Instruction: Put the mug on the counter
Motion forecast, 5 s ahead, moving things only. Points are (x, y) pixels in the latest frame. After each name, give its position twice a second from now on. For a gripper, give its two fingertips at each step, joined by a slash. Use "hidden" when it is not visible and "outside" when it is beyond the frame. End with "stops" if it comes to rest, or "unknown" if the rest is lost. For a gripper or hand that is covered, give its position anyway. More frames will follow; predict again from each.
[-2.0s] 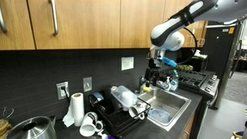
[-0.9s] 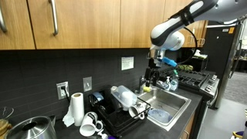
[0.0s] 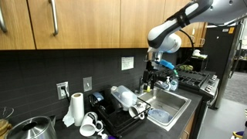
gripper: (152, 89)/(146, 90) (146, 98)/(140, 100) (146, 102)/(140, 106) (144, 107)/(137, 112) (144, 103)/(136, 111) (146, 98)/(138, 106) (145, 105)/(137, 114) (145, 103)/(137, 112) (140, 101)/(132, 108) (144, 102)/(136, 110) (144, 103)/(138, 109)

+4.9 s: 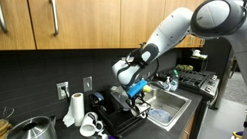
gripper: (144, 103)/(138, 109) (144, 103)/(138, 109) (144, 103)/(138, 109) (141, 100)/(138, 103) (137, 90)/(137, 90) (137, 89)/(137, 89) (135, 98)/(135, 98) (142, 114)/(141, 115) (143, 113)/(140, 116) (143, 113)/(140, 116) (145, 109)/(138, 116)

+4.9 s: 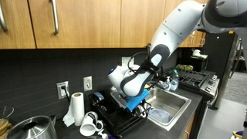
white mug with black print: (139, 110) (139, 110) (140, 109) (140, 109) (140, 108) (139, 107) (139, 107) (140, 106) (143, 104) (143, 106) (144, 109)
gripper: (144, 110)/(138, 116) (146, 105)/(136, 114) (149, 105)/(140, 114) (148, 102)/(140, 111) (145, 102)/(140, 106) (144, 103)/(143, 104) (144, 103)/(143, 104) (144, 102)/(142, 103) (149, 97)/(148, 98) (148, 101)/(146, 102) (149, 106)/(147, 107)

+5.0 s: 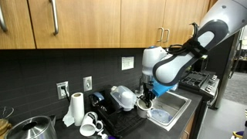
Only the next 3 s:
white mug with black print: (144, 109) (149, 115) (150, 123) (141, 132) (136, 133) stops
gripper: (149, 106)/(147, 107) (155, 111)/(154, 112) (154, 120)/(153, 120) (144, 135)/(143, 136) (140, 134)/(139, 135) (143, 132)/(139, 135) (147, 120)/(139, 125)

